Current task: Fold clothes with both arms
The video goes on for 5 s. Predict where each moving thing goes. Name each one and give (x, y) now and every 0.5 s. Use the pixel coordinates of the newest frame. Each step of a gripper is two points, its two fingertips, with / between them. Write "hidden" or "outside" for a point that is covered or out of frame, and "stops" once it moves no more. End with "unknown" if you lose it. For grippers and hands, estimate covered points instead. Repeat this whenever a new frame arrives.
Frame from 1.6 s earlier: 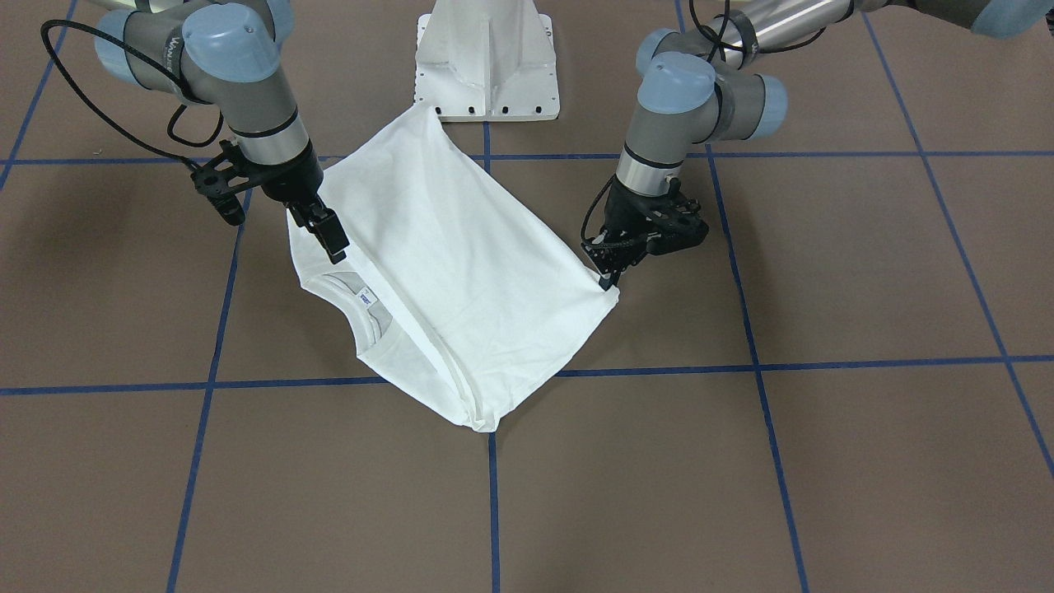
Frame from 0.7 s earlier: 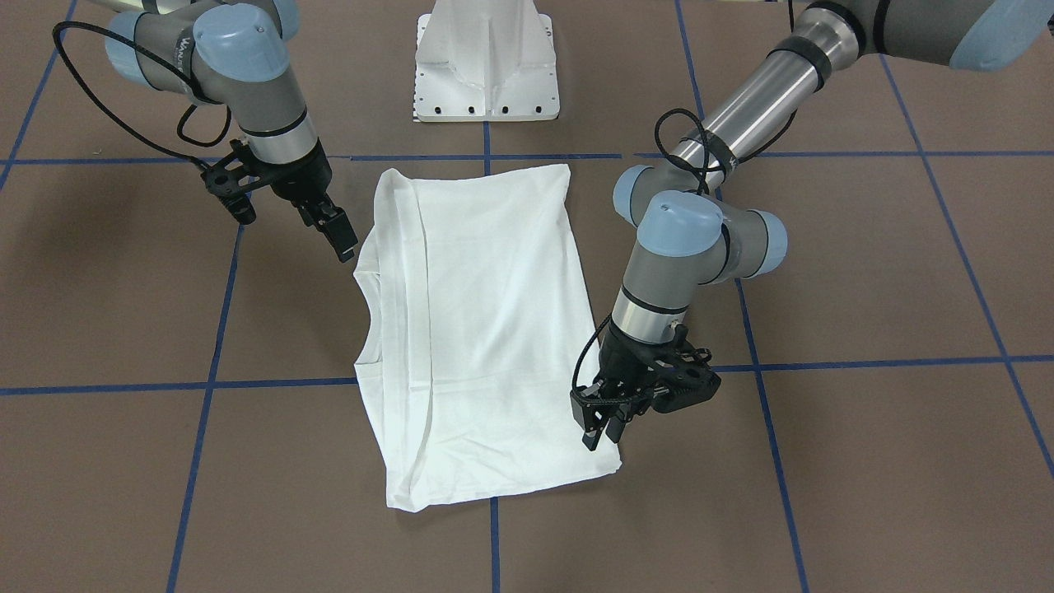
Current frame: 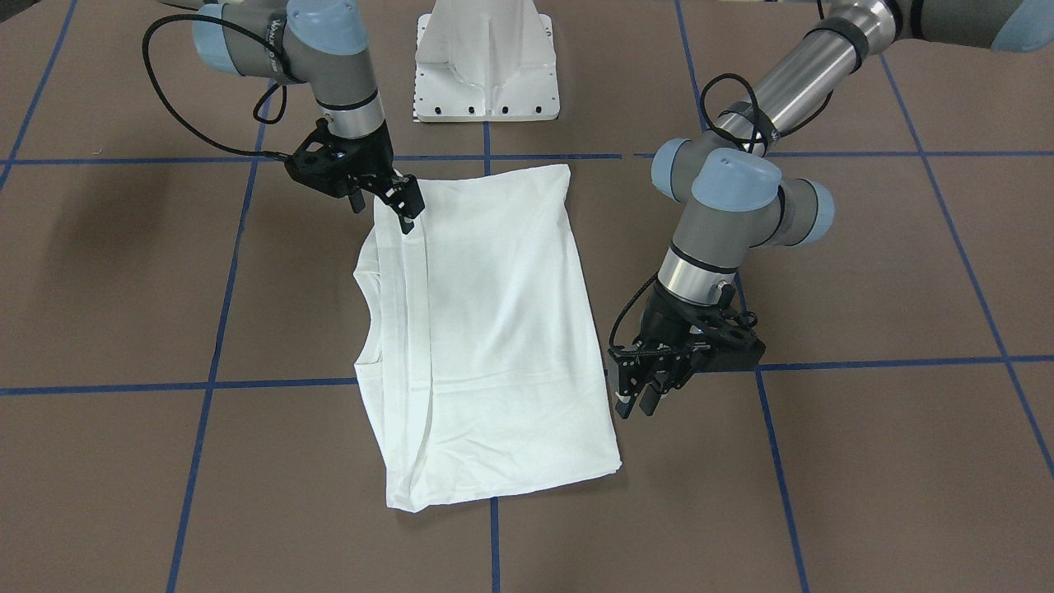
robot's left gripper: (642, 415)/(619, 418) (657, 410)/(634, 411) (662, 409)/(639, 411) (662, 409)/(639, 411) (662, 409)/(639, 410) (661, 408)/(638, 410) (661, 408)/(638, 410) (661, 408)/(638, 410) (659, 407)/(636, 408) (658, 406)/(635, 407) (653, 371)/(631, 372)
robot's right gripper: (406, 232)/(362, 213) (430, 202)/(376, 202) (424, 191)/(371, 198) (404, 195)/(350, 201) (370, 190)/(315, 196) (403, 190)/(351, 180) (423, 209)/(390, 182) (422, 208)/(396, 181) (409, 216)/(392, 196) (401, 207)/(399, 204) (397, 198)/(394, 196)

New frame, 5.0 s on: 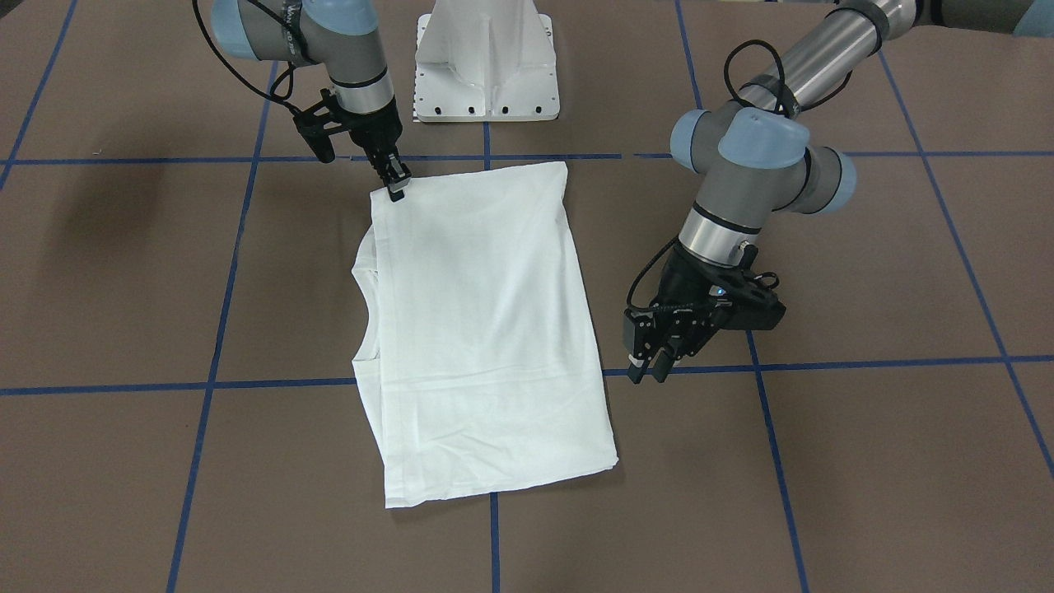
white T-shirt: (481, 334) (475, 327) (469, 320) (468, 318) (468, 318) (468, 318) (468, 317) (468, 316) (464, 292) (463, 291) (464, 306)
robot's left gripper: (652, 365)/(630, 365) (632, 238)/(613, 237) (587, 180)/(568, 181) (554, 165)/(534, 168) (558, 164)/(536, 168) (557, 161)/(536, 165) (551, 158)/(536, 161) (544, 159)/(543, 159) (533, 124)/(532, 124) (531, 101)/(530, 101) (555, 199)/(554, 200)
robot's right gripper: (396, 198)/(394, 195) (395, 189)/(393, 186) (388, 183)/(386, 180) (388, 182)/(386, 180) (388, 182)/(386, 180) (388, 182)/(386, 179) (389, 181)/(387, 178) (389, 180)/(387, 178) (380, 156)/(377, 153) (363, 132)/(361, 129) (374, 200)/(372, 197)

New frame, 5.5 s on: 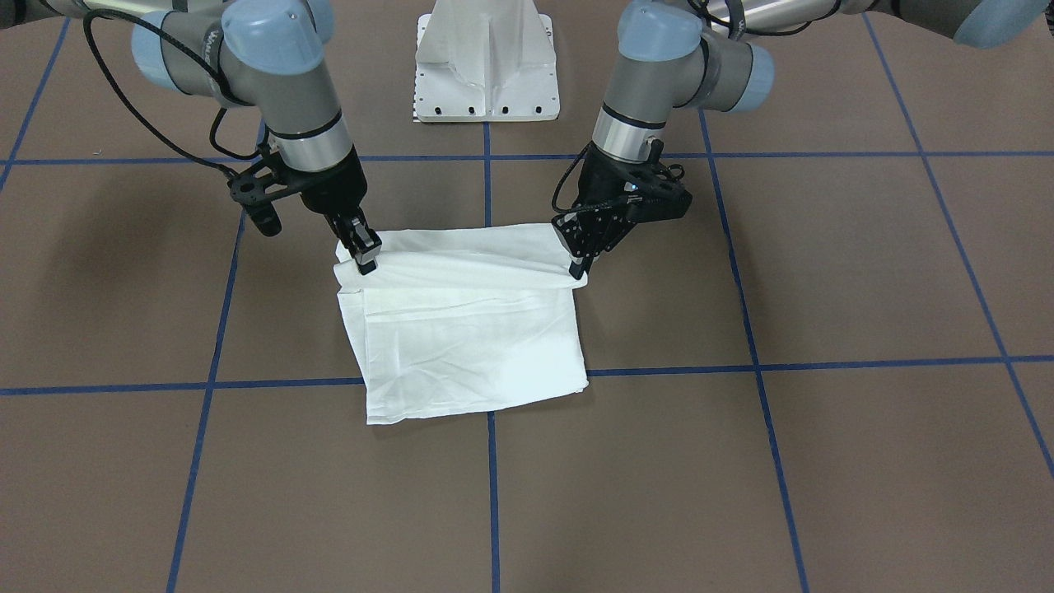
white T-shirt: (464, 320) (470, 337) (460, 359) (448, 379) stops
robot's left gripper: (577, 278)/(575, 279) (585, 338)/(584, 338) (592, 380)/(582, 382) (617, 418)/(600, 422) (640, 408)/(622, 410) (731, 390)/(709, 386) (907, 371)/(878, 361) outside/(1048, 309) outside outside outside
robot's right gripper: (368, 272)/(366, 269) (382, 344)/(378, 341) (382, 414)/(379, 410) (348, 476)/(321, 451) (296, 496)/(243, 457) (137, 454)/(73, 435) outside outside outside outside outside

